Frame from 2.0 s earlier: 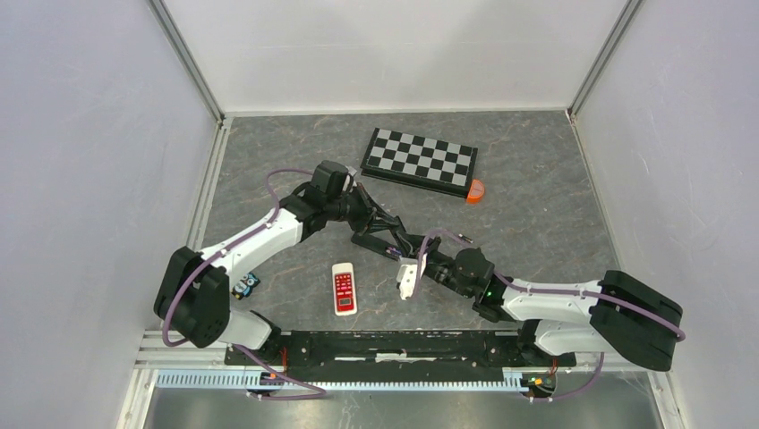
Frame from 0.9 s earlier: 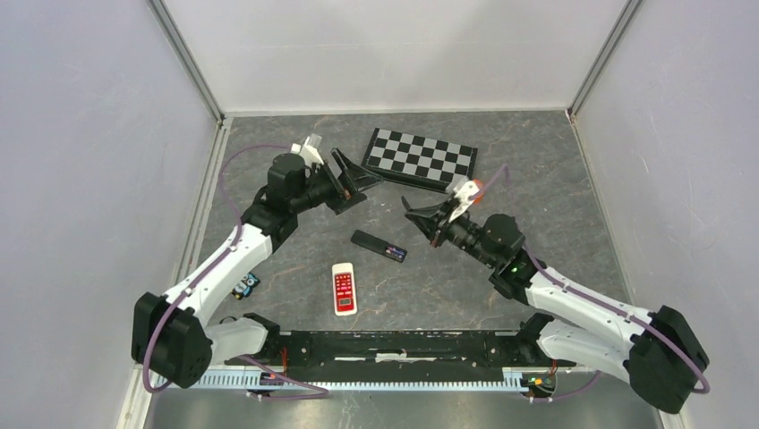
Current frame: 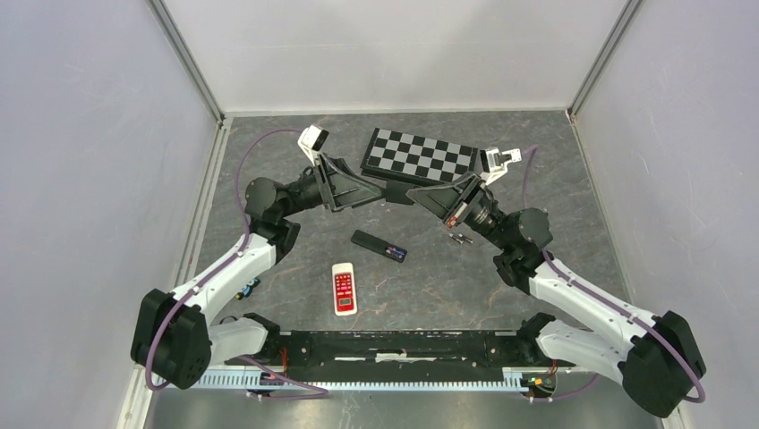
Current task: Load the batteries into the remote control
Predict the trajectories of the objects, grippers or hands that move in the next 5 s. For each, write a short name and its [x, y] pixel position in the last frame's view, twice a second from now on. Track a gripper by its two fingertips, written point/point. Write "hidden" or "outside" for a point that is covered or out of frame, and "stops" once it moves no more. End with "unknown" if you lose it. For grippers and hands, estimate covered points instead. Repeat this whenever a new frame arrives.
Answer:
black battery cover: [400, 193] [397, 196] [397, 198] [400, 206] [405, 223] [410, 240] [405, 246] [397, 247] [396, 250] stops
robot's left gripper: [389, 191]/[382, 190] [390, 197]/[390, 197] [390, 201]/[390, 201] [387, 208]/[391, 205] [354, 223]/[375, 215] [348, 236]/[369, 227] [345, 234]/[365, 224] [338, 235]/[360, 225] stops
robot's right gripper: [408, 189]/[408, 189] [406, 193]/[405, 192] [403, 197]/[405, 195] [402, 200]/[402, 200] [425, 233]/[425, 233] [433, 244]/[433, 244] [405, 243]/[405, 243] [399, 245]/[399, 245] stops

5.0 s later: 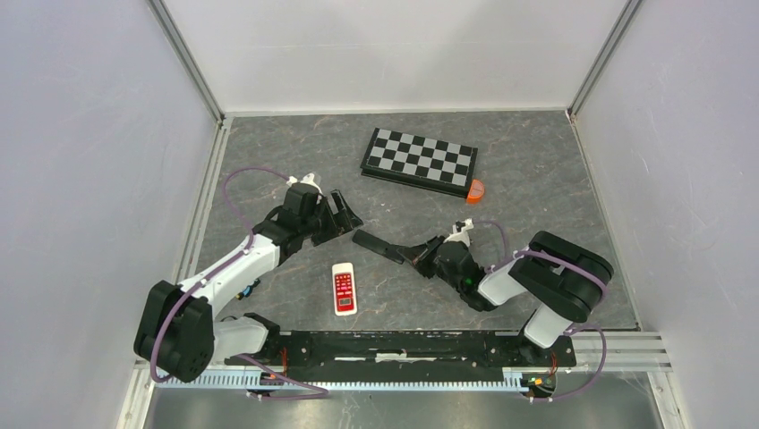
black remote control: [379, 247] [381, 247] [381, 247] [381, 247] [381, 247] [381, 247] [380, 247] [376, 241] [370, 234] [370, 234] [378, 238]
robot's left gripper: [337, 233]/[360, 222] [337, 234]/[361, 223] [337, 235]/[361, 224] [336, 235]/[361, 224] [336, 235]/[361, 223] [340, 232]/[363, 222] [350, 234]/[367, 228] [353, 229]/[361, 226] [348, 222]/[354, 220] [348, 227]/[357, 223] [329, 220]/[352, 210]
robot's right gripper: [400, 251]/[400, 251] [399, 251]/[399, 251] [397, 250]/[400, 254] [398, 249]/[404, 256] [403, 255]/[410, 262] [404, 253]/[409, 257] [404, 255]/[406, 257] [400, 252]/[400, 253] [391, 246]/[392, 246] [391, 244]/[401, 246] [383, 240]/[407, 223]

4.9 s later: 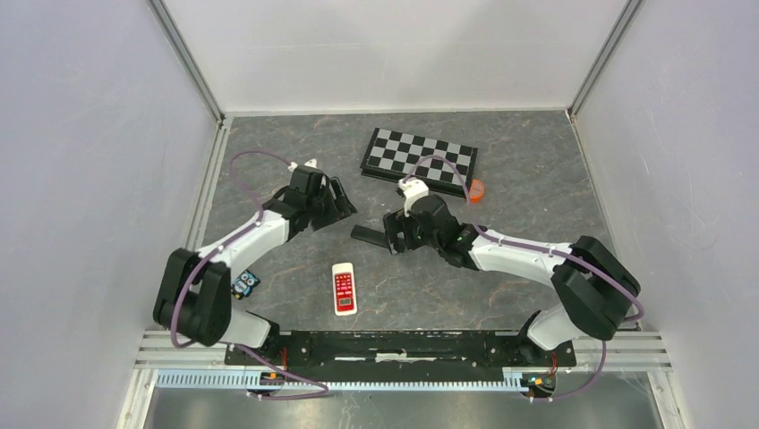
black remote control: [378, 238] [378, 238] [395, 215] [407, 201] stops
black battery cover: [395, 243] hidden hidden hidden hidden [422, 207] [422, 207] [422, 207] [422, 207] hidden hidden
white and red remote control: [344, 288] [344, 288] [344, 288] [343, 289] [338, 291] [361, 288] [402, 258] [405, 250] [407, 237] [406, 221] [408, 217]
robot's left gripper: [334, 220]/[354, 211] [306, 232]/[334, 218] [308, 252]/[337, 238] [320, 273]/[351, 264] [327, 289]/[350, 286] [354, 281]/[372, 282] [398, 247]/[414, 255] [403, 239]/[418, 249] [393, 218]/[417, 242] [387, 213]/[399, 234] [392, 218]/[394, 223]
robot's right gripper: [386, 238]/[412, 225] [379, 246]/[389, 223] [392, 225]/[396, 216] [402, 210]/[412, 191] [399, 206]/[416, 189] [421, 219]/[443, 211] [416, 223]/[429, 224] [413, 230]/[416, 231] [417, 219]/[419, 221] [416, 203]/[418, 206] [414, 198]/[422, 211]

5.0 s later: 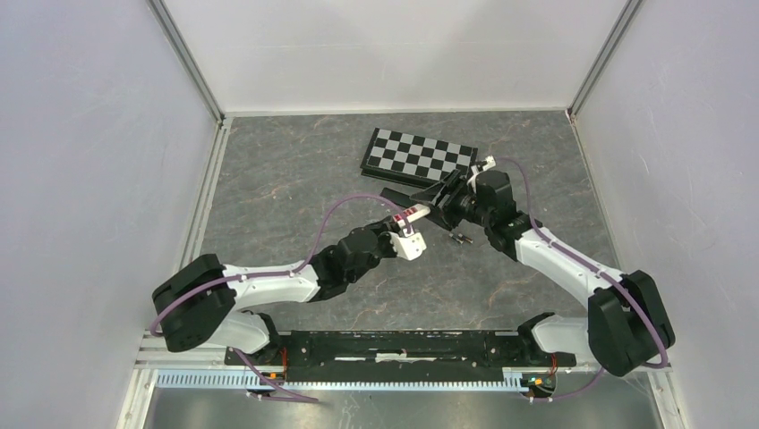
white and red remote control: [408, 217] [403, 217] [404, 229] [405, 233] [401, 217] [399, 190] [401, 196] [406, 192] [405, 191] [403, 200] [399, 201]
white battery cover: hidden [415, 209] [419, 221] [421, 227] [420, 212] [421, 192] [419, 202] [424, 199] [422, 198] [418, 211] [415, 213]
robot's left gripper: [392, 218]/[395, 223] [394, 226]/[397, 230] [397, 241]/[399, 245] [397, 248]/[398, 252] [398, 209]/[407, 234] [402, 190]/[410, 194] [405, 188]/[408, 186] [407, 191]/[408, 186] [409, 190]/[409, 188] [404, 198]/[405, 197] [402, 200]/[403, 198]
robot's right gripper: [414, 196]/[423, 210] [430, 190]/[447, 182] [421, 223]/[424, 199] [413, 226]/[413, 224] [409, 208]/[408, 206] [415, 182]/[415, 181] [418, 188]/[419, 188] [426, 186]/[426, 187] [421, 188]/[421, 188] [419, 202]/[421, 203] [417, 207]/[418, 208]

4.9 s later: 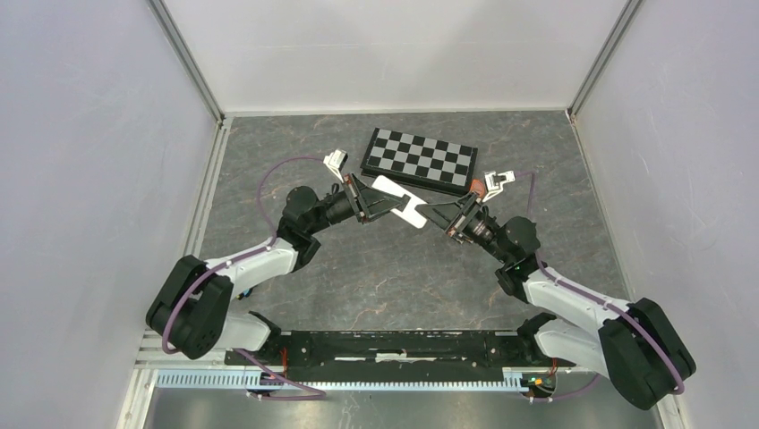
white and red remote control: [400, 201] [398, 201] [387, 181] [373, 193] [373, 205] [377, 210] [377, 211] [376, 212] [373, 209] [368, 202] [361, 209]
white battery cover: [415, 213] [413, 214] [380, 205] hidden hidden hidden hidden hidden hidden hidden hidden
small dark battery: [455, 238] [455, 238] [455, 238] hidden hidden hidden hidden hidden hidden hidden [422, 219]
robot's left gripper: [402, 199]/[403, 198] [399, 200]/[400, 198] [388, 179]/[387, 178] [375, 192]/[378, 191] [368, 201]/[371, 201] [382, 217]/[383, 219] [380, 213]/[381, 216] [378, 210]/[378, 213] [376, 209]/[377, 212] [369, 200]/[371, 202] [361, 209]/[363, 207]
robot's right gripper: [417, 207]/[418, 207] [416, 209]/[417, 208] [417, 216]/[421, 218] [420, 219]/[427, 221] [447, 227]/[460, 223] [448, 233]/[458, 229] [448, 235]/[453, 232] [450, 236]/[455, 234] [452, 238]/[459, 235] [453, 235]/[453, 235] [423, 213]/[423, 213]

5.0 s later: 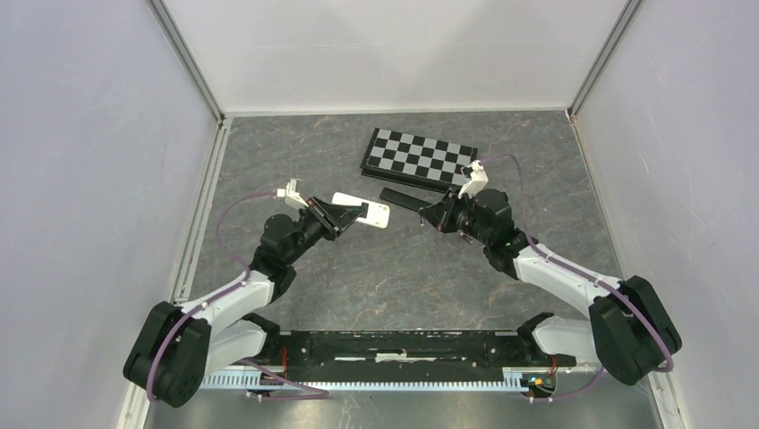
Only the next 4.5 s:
white and red remote control: [361, 210] [367, 207] [371, 204] [374, 203] [374, 201] [375, 201] [376, 198] [379, 192] [377, 185] [375, 184]
small dark battery: [422, 219] [397, 209] [392, 205] [394, 204] [394, 202] [394, 201] [396, 198] [398, 190] [396, 183] [395, 181]
robot's left gripper: [361, 209]/[363, 207] [371, 207]/[371, 205] [374, 203]/[374, 200] [376, 201]/[376, 199] [378, 200]/[377, 198] [378, 199]/[378, 197] [380, 196]/[378, 194] [382, 190]/[380, 188] [379, 184]/[377, 181] [377, 182]/[375, 181]
robot's right gripper: [421, 211]/[422, 211] [395, 193]/[396, 193] [395, 191]/[395, 191] [395, 190]/[396, 190] [394, 193]/[397, 193] [392, 192]/[398, 192] [400, 187]/[401, 187] [403, 184]/[408, 185] [402, 187]/[425, 188] [411, 181]/[434, 184]

